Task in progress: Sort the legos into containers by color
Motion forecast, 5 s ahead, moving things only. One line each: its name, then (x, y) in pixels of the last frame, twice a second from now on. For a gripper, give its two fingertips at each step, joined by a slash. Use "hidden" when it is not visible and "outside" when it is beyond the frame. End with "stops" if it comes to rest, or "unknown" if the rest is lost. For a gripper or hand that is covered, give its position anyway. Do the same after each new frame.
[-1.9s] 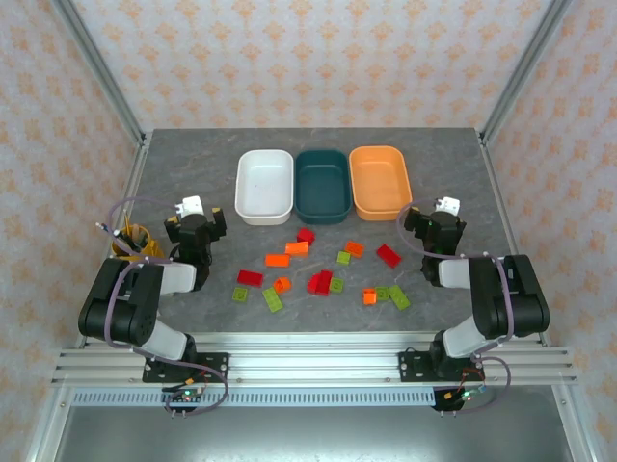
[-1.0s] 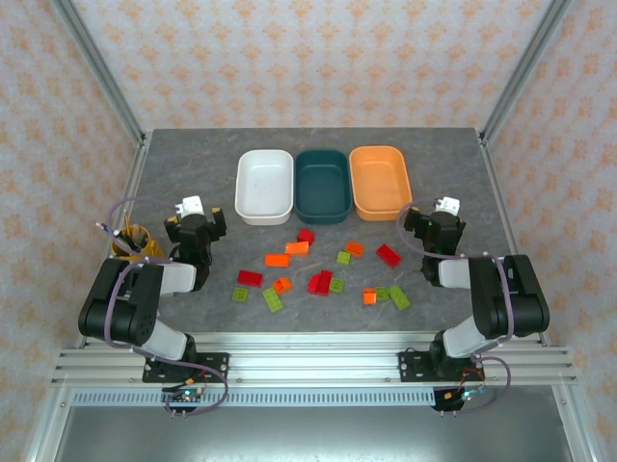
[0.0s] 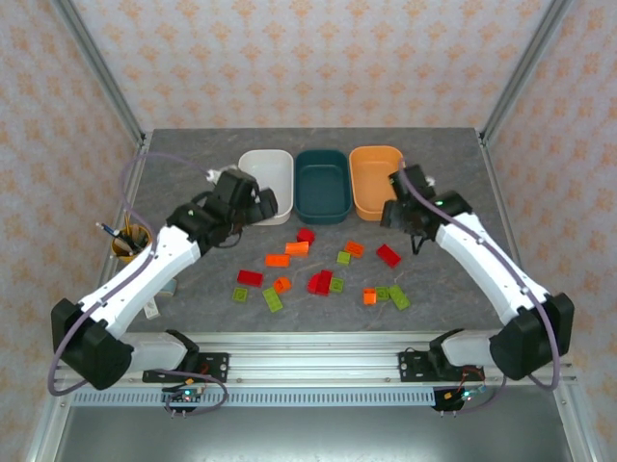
long red brick: (389, 255) (389, 255) (389, 255) (389, 255) (385, 204) (379, 193) hidden hidden (379, 193) stops
robot's left gripper: (230, 211)/(266, 199) (249, 241)/(285, 235) (250, 242)/(286, 236) (256, 242)/(290, 236) (275, 224)/(309, 216) (271, 209)/(303, 195) (250, 242)/(281, 230) (252, 264)/(287, 263) (259, 261)/(293, 262) (266, 260)/(294, 261) (271, 260)/(292, 260)
robot's right gripper: (394, 216)/(423, 222) (374, 259)/(400, 253) (383, 259)/(404, 255) (383, 255)/(395, 253) (379, 202)/(391, 204) (372, 190)/(386, 193) (364, 175)/(388, 178) (340, 247)/(367, 249) stops

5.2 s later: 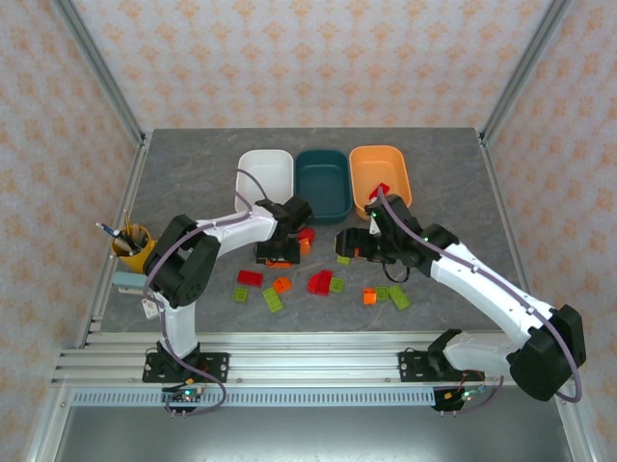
long orange brick: (279, 261) (267, 229) (260, 193) (264, 199) (264, 199) hidden (264, 199) (264, 199) hidden hidden hidden
long green brick: (398, 296) (398, 296) (398, 296) (398, 296) (398, 296) (398, 296) (398, 296) (397, 288) (395, 268) (392, 247) (369, 228)
robot's left gripper: (269, 261)/(290, 261) (257, 229)/(280, 228) (250, 193)/(270, 190) (250, 194)/(276, 190) (250, 173)/(281, 165) (291, 246)/(323, 247) (304, 248)/(335, 250) (305, 247)/(336, 248) (307, 246)/(338, 247) (304, 223)/(336, 220) (259, 191)/(288, 176)
robot's right gripper: (340, 245)/(367, 249) (337, 224)/(363, 229) (325, 190)/(350, 199) (332, 197)/(358, 207) (373, 215)/(401, 227) (401, 275)/(424, 303) (390, 279)/(409, 307) (391, 288)/(407, 311) (394, 292)/(407, 310) (385, 243)/(400, 258) (326, 189)/(345, 196)

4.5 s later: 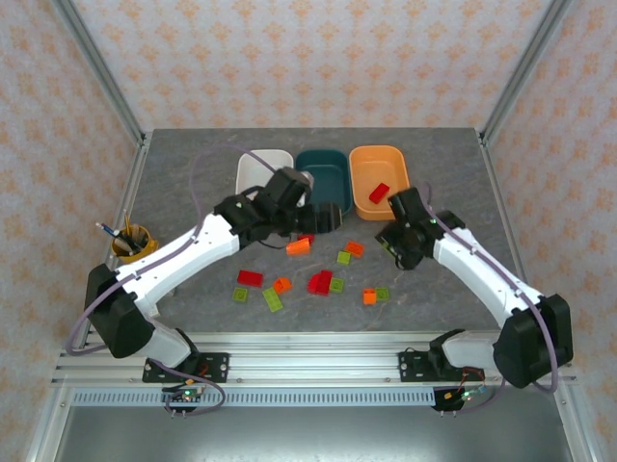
long green brick: (392, 247) (369, 228) (345, 208) (321, 189) stops
small orange brick: (281, 285) (281, 285) (281, 285) (281, 285) (281, 285) (281, 285) (281, 285) (281, 285) (281, 285) hidden (259, 201)
robot's left gripper: (304, 222)/(335, 218) (259, 191)/(287, 175) (247, 201)/(275, 185) (231, 225)/(261, 208) (218, 263)/(248, 249) (220, 295)/(248, 284) (263, 282)/(291, 281) (273, 272)/(296, 289) (274, 280)/(289, 294) (277, 272)/(286, 278) (254, 189)/(265, 189)
robot's right gripper: (384, 242)/(400, 257) (326, 189)/(344, 196) (309, 183)/(331, 191) (307, 163)/(333, 171) (329, 216)/(356, 217) (316, 253)/(341, 249) (323, 251)/(348, 248) (343, 252)/(371, 252) (360, 253)/(388, 256) (360, 253)/(388, 257) (337, 214)/(365, 221)

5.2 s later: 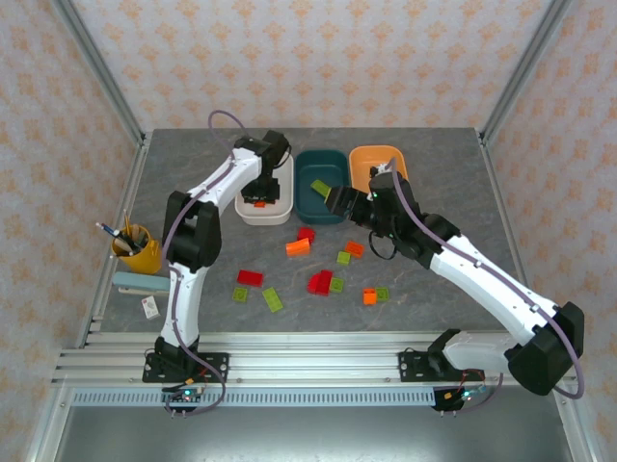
small red brick: (306, 235) (306, 235) (306, 235) (306, 235) (306, 235) hidden hidden (385, 197) (383, 201) stops
robot's left gripper: (254, 202)/(264, 202) (249, 207)/(267, 208) (241, 191)/(266, 188) (231, 244)/(258, 235) (217, 249)/(245, 237) (213, 249)/(240, 237) (213, 251)/(240, 239) (256, 223)/(284, 215) (268, 217)/(296, 209) (240, 249)/(269, 239) (222, 303)/(252, 298)
robot's right gripper: (332, 197)/(359, 206) (331, 197)/(358, 208) (335, 206)/(361, 214) (315, 231)/(342, 235) (296, 224)/(322, 231) (298, 230)/(314, 235) (306, 230)/(319, 232) (369, 187)/(382, 192) (381, 199)/(396, 203) (366, 186)/(391, 191) (313, 267)/(335, 262)

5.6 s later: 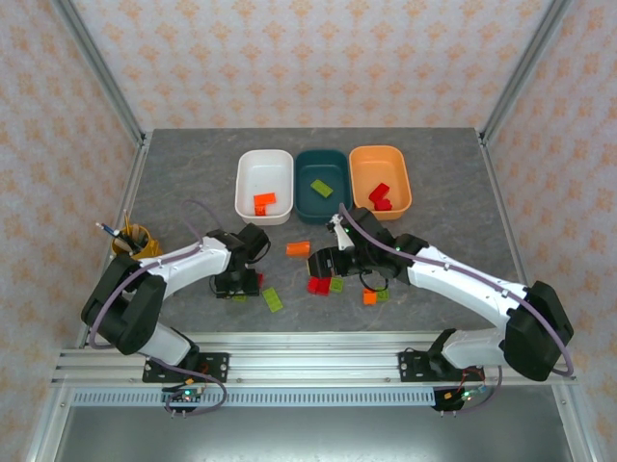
small green brick: (239, 295) (240, 286) (296, 215) (315, 207) stops
robot's left gripper: (230, 295)/(250, 294) (236, 286)/(247, 285) (292, 208)/(302, 207) (309, 206)/(321, 206) (305, 196)/(327, 195) (269, 226)/(298, 220) (254, 254)/(283, 247) (229, 268)/(257, 258) (223, 277)/(250, 266) stops
robot's right gripper: (311, 267)/(332, 263) (317, 254)/(339, 251) (363, 186)/(386, 198) (369, 191)/(391, 205) (376, 211)/(400, 222) (348, 231)/(375, 234) (337, 248)/(362, 248) (346, 263)/(361, 264) (355, 270)/(377, 274) (372, 283)/(396, 296) (373, 287)/(390, 298)

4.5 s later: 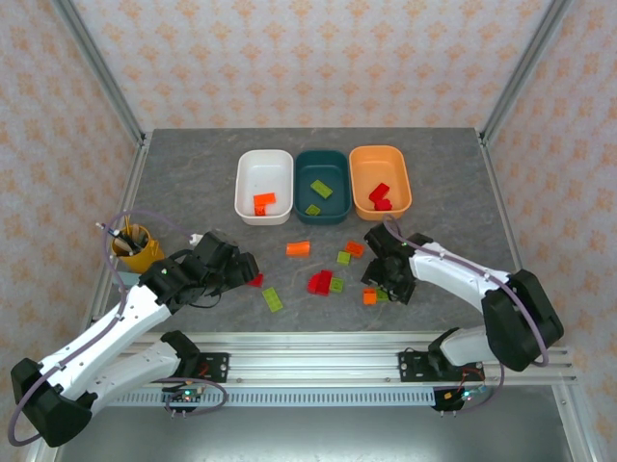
small green brick: (382, 294) (382, 294) (380, 288) (375, 260) (361, 239) (346, 219) (335, 203) stops
robot's left gripper: (224, 277)/(251, 267) (226, 277)/(253, 267) (229, 276)/(256, 266) (246, 262)/(272, 253) (267, 224)/(294, 215) (263, 221)/(290, 212) (225, 252)/(253, 241) (218, 275)/(245, 261) (255, 266)/(284, 257) (284, 249)/(315, 246) (285, 253)/(312, 254)
robot's right gripper: (372, 283)/(396, 296) (372, 287)/(390, 298) (378, 286)/(389, 294) (368, 243)/(377, 248) (326, 197)/(334, 199) (319, 190)/(339, 194) (314, 188)/(340, 190) (334, 243)/(359, 242) (350, 242)/(377, 246) (357, 246)/(385, 251) (356, 247)/(384, 253)

